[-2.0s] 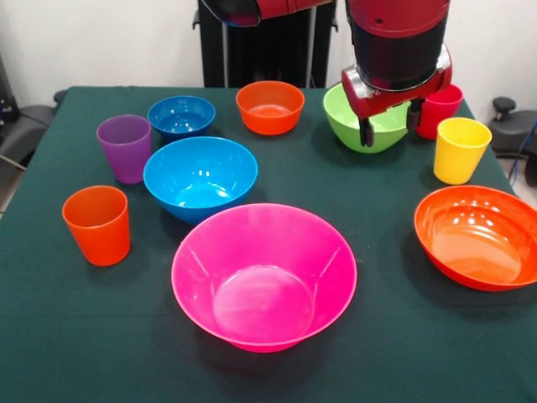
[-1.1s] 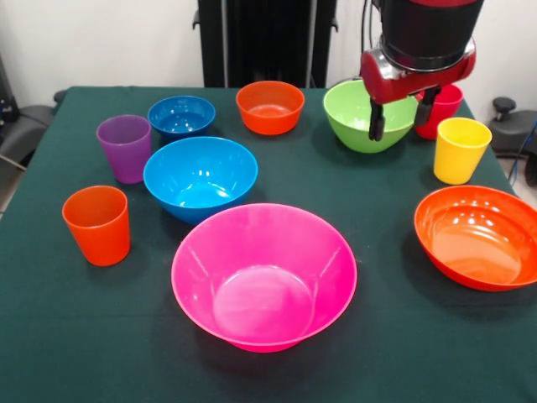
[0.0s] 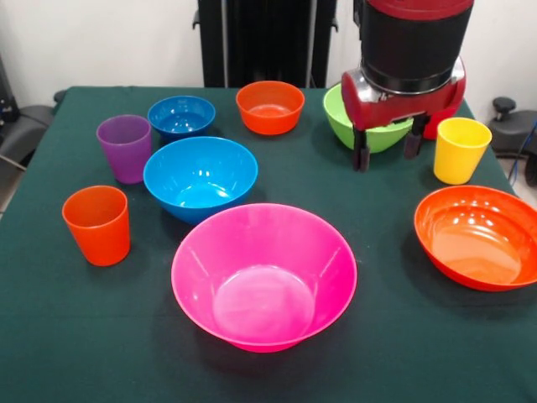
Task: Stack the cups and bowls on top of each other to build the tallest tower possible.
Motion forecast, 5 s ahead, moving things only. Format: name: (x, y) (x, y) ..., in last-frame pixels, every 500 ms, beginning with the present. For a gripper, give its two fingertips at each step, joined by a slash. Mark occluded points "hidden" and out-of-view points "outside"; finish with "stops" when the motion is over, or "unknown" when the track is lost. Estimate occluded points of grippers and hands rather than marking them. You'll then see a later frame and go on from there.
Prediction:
gripper: (410, 161)/(373, 171) (402, 180)/(367, 189) (400, 186)/(366, 196) (394, 188)/(360, 197) (387, 189)/(353, 198) (379, 190)/(344, 199) (363, 192)/(328, 200) (361, 194)/(326, 202) (361, 198)/(326, 206) (357, 210)/(322, 218) (351, 205)/(316, 212)

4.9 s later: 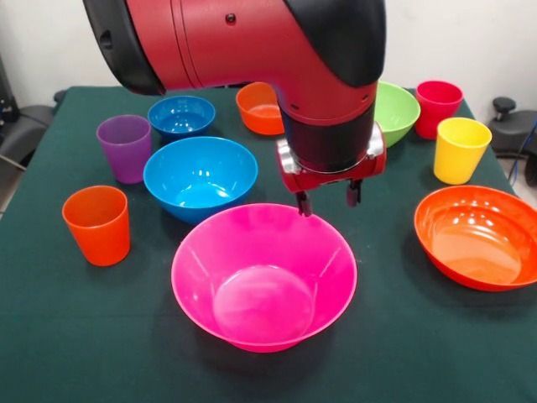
gripper: (352, 208)/(317, 215) (351, 205)/(316, 212) (351, 206)/(316, 213) (349, 214)/(315, 221) (350, 219)/(317, 226) (350, 221)/(318, 227) (350, 221)/(318, 227) (352, 228)/(319, 235) (352, 235)/(320, 242) (342, 238)/(310, 244) (322, 239)/(292, 245)

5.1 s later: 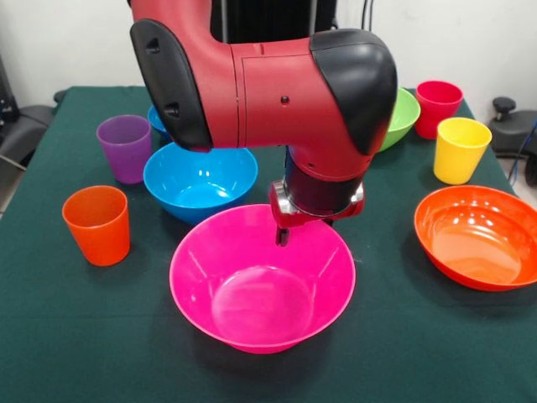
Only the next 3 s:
large pink bowl: (263, 278) (262, 278) (259, 279) (252, 283) (245, 287) (240, 290) (237, 290)
gripper: (321, 239)/(291, 245) (318, 239)/(288, 244) (315, 238)/(285, 243) (310, 236)/(278, 241) (303, 237)/(271, 241) (292, 237)/(260, 241) (288, 235)/(256, 239)

